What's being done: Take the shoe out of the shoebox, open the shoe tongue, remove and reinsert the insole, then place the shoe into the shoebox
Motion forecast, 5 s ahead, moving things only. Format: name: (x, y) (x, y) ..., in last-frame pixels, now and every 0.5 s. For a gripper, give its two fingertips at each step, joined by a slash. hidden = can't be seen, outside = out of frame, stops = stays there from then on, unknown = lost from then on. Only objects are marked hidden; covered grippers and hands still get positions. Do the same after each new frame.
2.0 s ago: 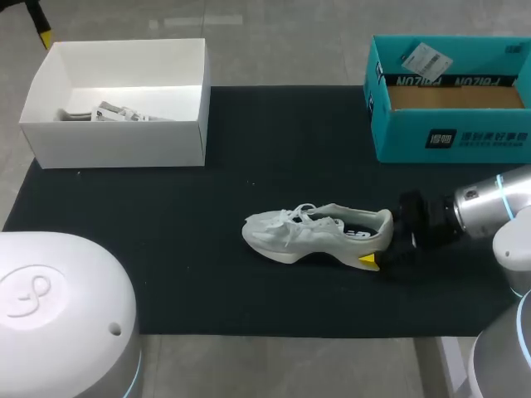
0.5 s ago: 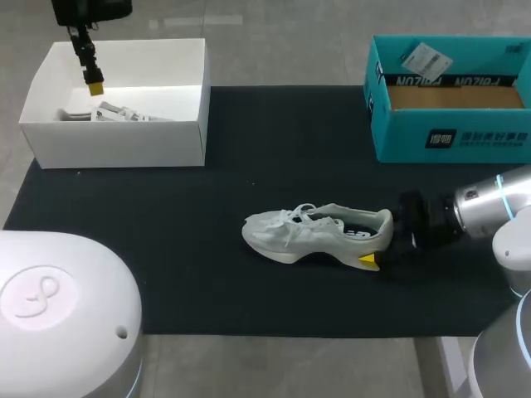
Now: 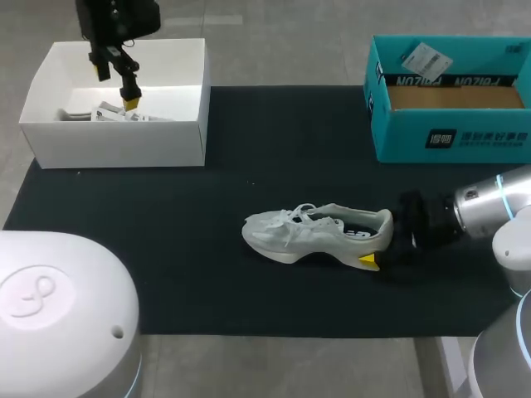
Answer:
robot's left gripper: (107, 82)/(130, 108) (106, 81)/(129, 105) (127, 96)/(168, 115) (181, 137)/(225, 152) (233, 162)/(277, 178) (266, 175)/(309, 193) (269, 179)/(315, 188) (291, 202)/(334, 212) (317, 210)/(358, 223) (317, 210)/(357, 225) (303, 211)/(342, 225)

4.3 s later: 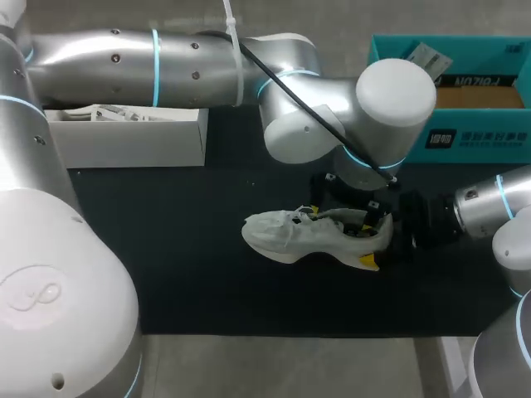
robot's left gripper: (321, 211)/(361, 224) (309, 212)/(348, 226) (295, 206)/(336, 216) (299, 207)/(330, 210) (318, 211)/(319, 211) (305, 193)/(306, 193) (274, 199)/(274, 199) (267, 208)/(267, 208) (265, 187)/(293, 187) (278, 170)/(306, 185) (290, 159)/(301, 186)

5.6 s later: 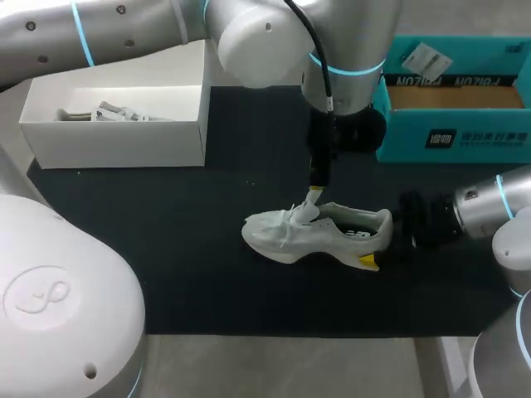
robot's left gripper: (316, 169)/(315, 187) (317, 179)/(317, 179) (338, 195)/(338, 195) (345, 219)/(345, 219) (347, 231)/(347, 231) (332, 243)/(332, 243) (334, 245)/(334, 245) (336, 251)/(336, 251) (335, 252)/(334, 253) (338, 240)/(335, 253) (336, 244)/(336, 246)

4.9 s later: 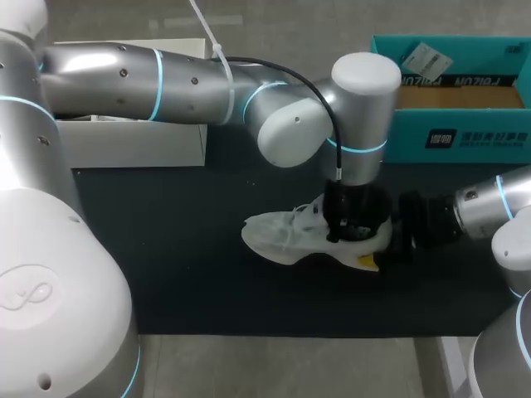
blue insole: (322, 235) (322, 235) (322, 235) (322, 235) (322, 235) (322, 234) (322, 234) (322, 231) (323, 228) (328, 220) (345, 197)
robot's left gripper: (335, 245)/(334, 249) (336, 237)/(334, 245) (339, 240)/(336, 250) (339, 235)/(336, 250) (339, 234)/(336, 251) (337, 226)/(336, 249) (335, 230)/(335, 248) (336, 238)/(336, 238) (333, 226)/(333, 226) (331, 215)/(331, 215) (346, 196)/(346, 196)

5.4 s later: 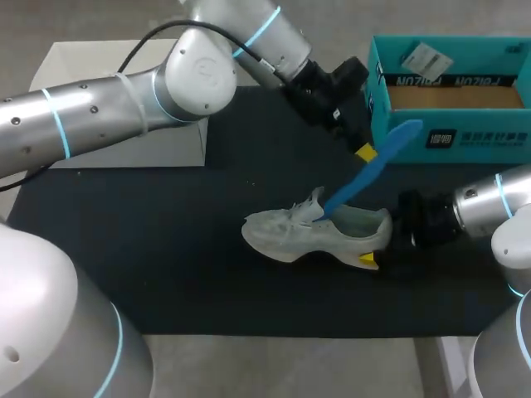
blue insole: (359, 179) (387, 122) (388, 123) (380, 125) (371, 127) (345, 135) (336, 142) (316, 155) stops
robot's left gripper: (371, 160)/(371, 160) (388, 105)/(388, 105) (389, 104)/(389, 104) (394, 102)/(394, 102) (367, 102)/(367, 102) (333, 105)/(333, 105) (312, 105)/(312, 105) (287, 118)/(287, 118) stops
robot's right gripper: (361, 261)/(362, 233) (361, 261)/(362, 233) (361, 261)/(362, 233) (361, 261)/(362, 233) (361, 261)/(362, 233) (361, 261)/(362, 233) (361, 261)/(362, 233) (361, 261)/(362, 233) (362, 264)/(363, 233) (363, 255)/(368, 226) (372, 243)/(380, 217)

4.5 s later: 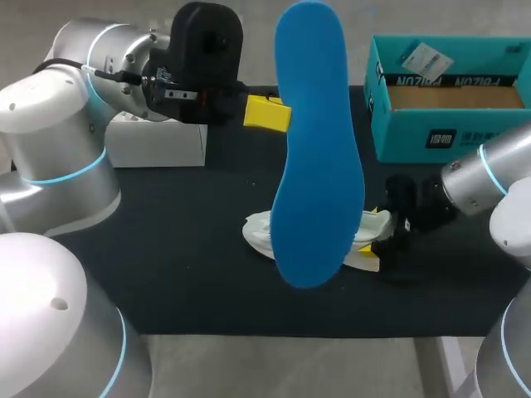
robot's right gripper: (363, 255)/(368, 226) (372, 243)/(380, 217) (377, 242)/(386, 212) (378, 240)/(386, 210) (378, 240)/(386, 210) (378, 240)/(386, 210) (378, 240)/(386, 210) (378, 238)/(387, 208) (367, 218)/(375, 189) (344, 219)/(348, 199) (342, 209)/(342, 208)

